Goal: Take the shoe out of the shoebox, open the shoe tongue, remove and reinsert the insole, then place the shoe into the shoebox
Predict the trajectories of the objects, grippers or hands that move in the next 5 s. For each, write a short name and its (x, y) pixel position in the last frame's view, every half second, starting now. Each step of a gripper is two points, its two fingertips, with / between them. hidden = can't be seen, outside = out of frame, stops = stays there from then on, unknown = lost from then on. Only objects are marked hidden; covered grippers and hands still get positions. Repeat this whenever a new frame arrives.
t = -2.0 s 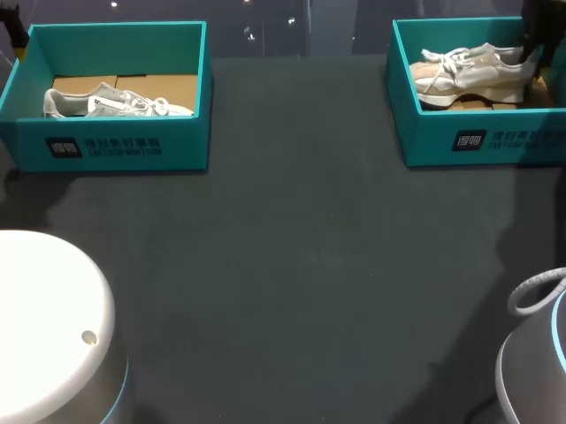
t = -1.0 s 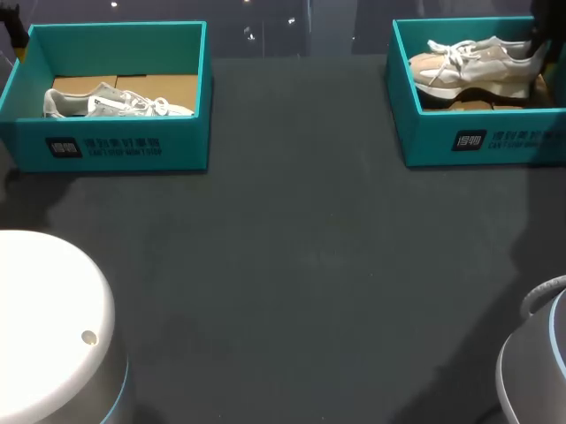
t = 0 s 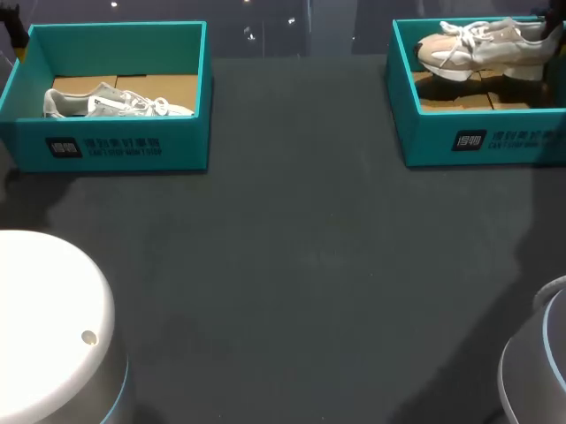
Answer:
white and beige sneaker: (488, 50) (493, 29) (497, 8) (491, 2) (471, 1) (435, 15) (401, 58) (360, 105) (333, 147) (319, 171) (311, 192)
robot's right gripper: (549, 55)/(557, 54) (556, 31)/(564, 30) outside outside outside outside (488, 46)/(500, 43) (451, 89)/(463, 87) (420, 137)/(431, 135) (407, 154)/(418, 153) (398, 188)/(408, 187)

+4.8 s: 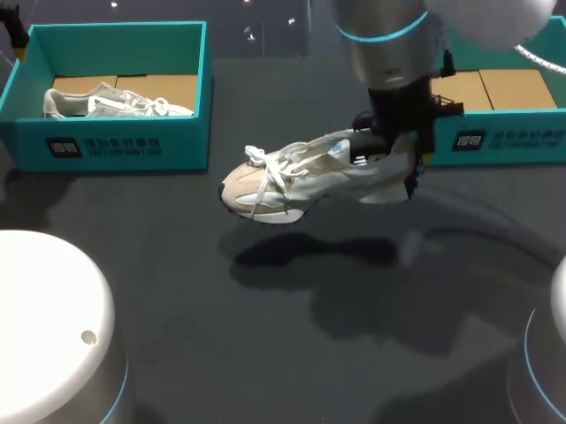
white and beige sneaker: (318, 176) (301, 216) (295, 243) (294, 258) (293, 265) (293, 268) stops
robot's right gripper: (409, 166)/(420, 164) (387, 213)/(398, 212) (379, 241)/(390, 241) (377, 254)/(387, 253) (376, 259)/(386, 259) (374, 266)/(383, 266) (373, 271)/(382, 271) (373, 270)/(383, 270) (364, 264)/(387, 265) (338, 241)/(388, 238) (343, 219)/(390, 205)

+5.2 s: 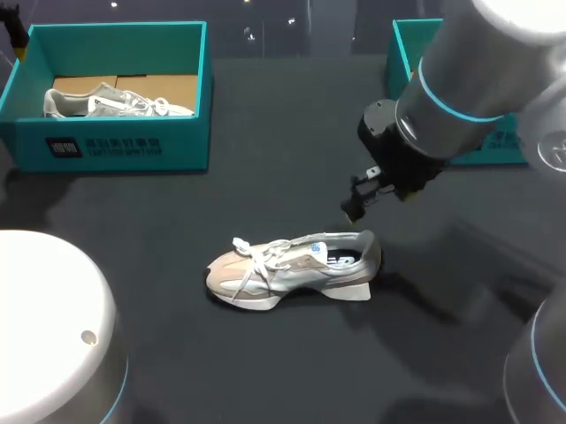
robot's right gripper: (351, 222)/(394, 201) (393, 230)/(420, 198) (432, 241)/(441, 203) (438, 249)/(446, 209) (440, 266)/(443, 222) (450, 274)/(451, 232) (448, 280)/(449, 239) (439, 281)/(440, 241) (422, 282)/(425, 242) (406, 281)/(408, 241) (389, 285)/(391, 245)

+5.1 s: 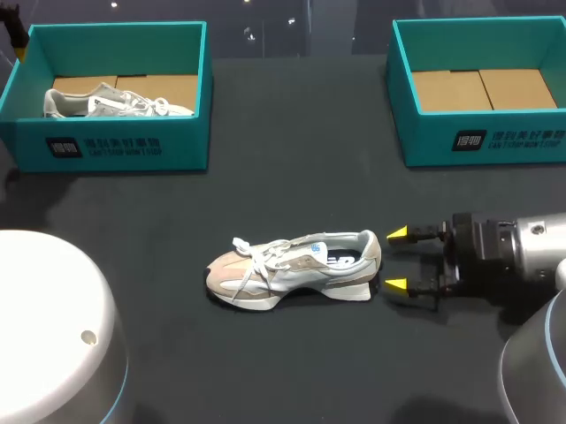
robot's left gripper: (18, 59)/outside (18, 59)/outside (18, 59)/outside (18, 59)/outside (18, 59)/outside (18, 59)/outside (18, 59)/outside (18, 59)/outside (18, 59)/outside (43, 72)/outside (85, 93)/(40, 119)
robot's right gripper: (386, 286)/(387, 246) (373, 287)/(375, 247) (362, 286)/(364, 246) (354, 288)/(355, 247) (347, 291)/(349, 251) (342, 291)/(343, 251) stops

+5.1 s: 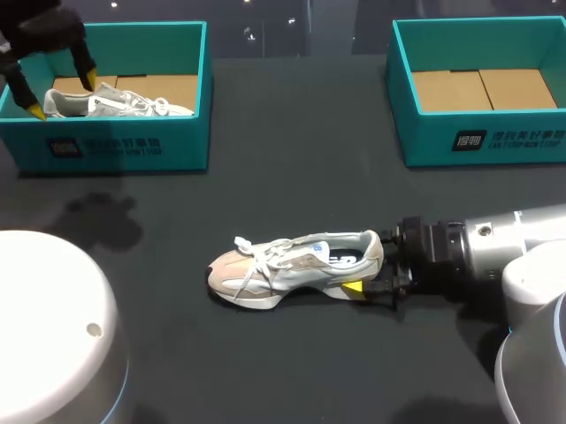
robot's left gripper: (87, 93)/(45, 120) (87, 89)/(48, 116) (108, 128)/(90, 164) (150, 165)/(156, 200) (163, 167)/(170, 201) (185, 191)/(210, 224) (211, 231)/(256, 253) (220, 225)/(268, 241) (250, 238)/(304, 241) (265, 233)/(318, 236) (280, 242)/(333, 244)

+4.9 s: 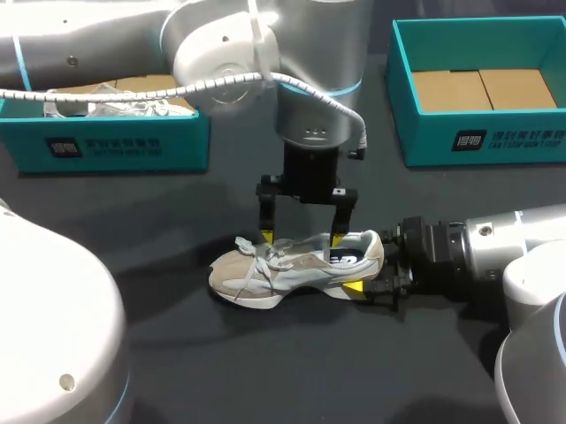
robot's left gripper: (275, 242)/(329, 244) (289, 247)/(337, 249) (290, 249)/(336, 253) (289, 252)/(331, 258) (288, 254)/(315, 261) (289, 254)/(309, 260) (291, 251)/(301, 254) (287, 244)/(288, 244) (245, 251)/(247, 251) (223, 264)/(224, 264) (209, 266)/(215, 267)

